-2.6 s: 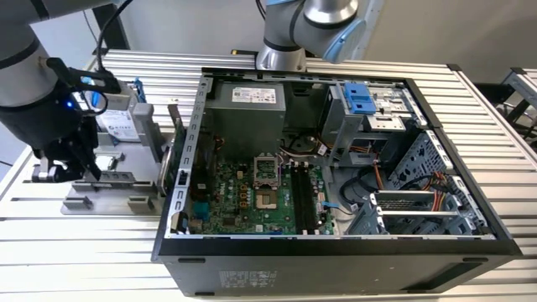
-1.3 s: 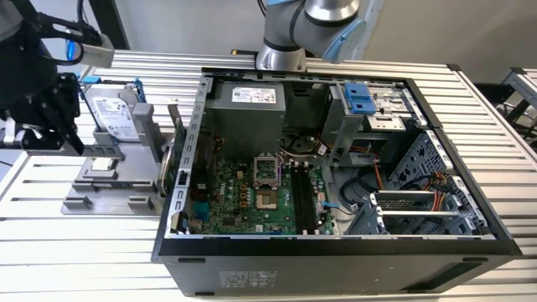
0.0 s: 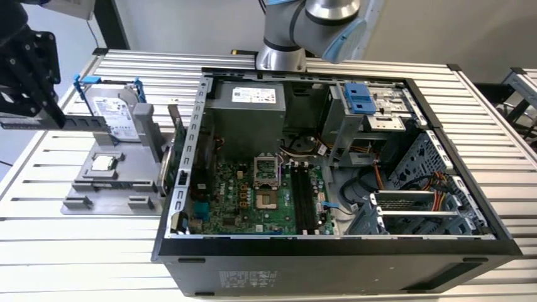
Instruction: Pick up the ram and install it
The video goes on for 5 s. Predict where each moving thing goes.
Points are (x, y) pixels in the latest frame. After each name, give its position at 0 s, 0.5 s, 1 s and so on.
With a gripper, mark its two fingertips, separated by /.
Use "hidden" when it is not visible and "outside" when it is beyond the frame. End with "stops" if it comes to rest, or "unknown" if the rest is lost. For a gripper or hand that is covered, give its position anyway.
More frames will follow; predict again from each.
RAM stick: (55, 122) (65, 121) (75, 120) (87, 119) (106, 119) (123, 119) (136, 119) (149, 120) (162, 120) (175, 120) (194, 120)
gripper: (55, 121)/(55, 121) (54, 118)/(54, 118) (71, 118)/(71, 118) (90, 119)/(90, 119) (109, 119)/(109, 119) (127, 119)/(127, 119) (144, 120)/(144, 120) (158, 120)/(158, 120) (170, 120)/(170, 120) (180, 120)/(180, 120) (205, 121)/(205, 121)

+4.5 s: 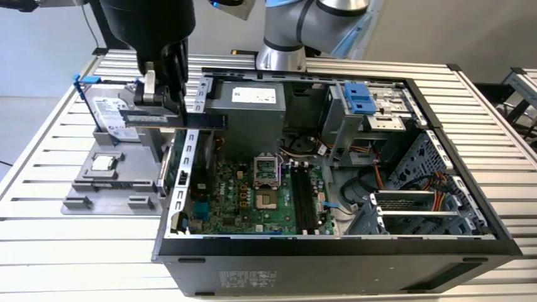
RAM stick: (175, 120) (194, 120) (213, 120) (233, 121) (252, 121) (269, 121) (284, 121) (299, 122) (313, 122) (322, 122) (328, 122)
gripper: (180, 120)/(180, 120) (205, 121)/(205, 121) (223, 121)/(223, 121) (240, 122)/(240, 122) (257, 122)/(257, 122) (273, 122)/(273, 122) (287, 123)/(287, 123) (301, 123)/(301, 123) (315, 123)/(315, 123) (330, 123)/(330, 123) (334, 124)/(334, 124)

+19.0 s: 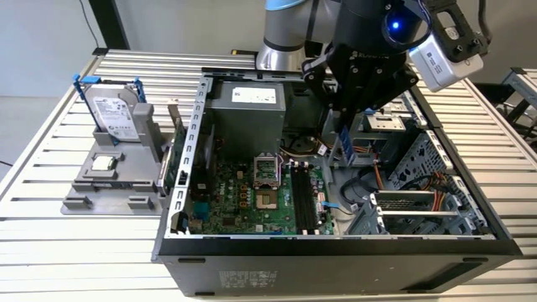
RAM stick: (341, 130) (340, 133) (339, 135) (338, 138) (337, 140) (337, 142) (337, 143) (336, 143) (336, 145) (336, 146) (335, 149)
gripper: (340, 127)/(340, 127) (339, 129)/(339, 129) (338, 131)/(338, 131) (338, 134)/(338, 134) (336, 137)/(336, 137) (335, 140)/(335, 140) (335, 140)/(335, 140) (335, 140)/(335, 140) (335, 140)/(335, 140) (334, 143)/(334, 143) (333, 147)/(333, 147)

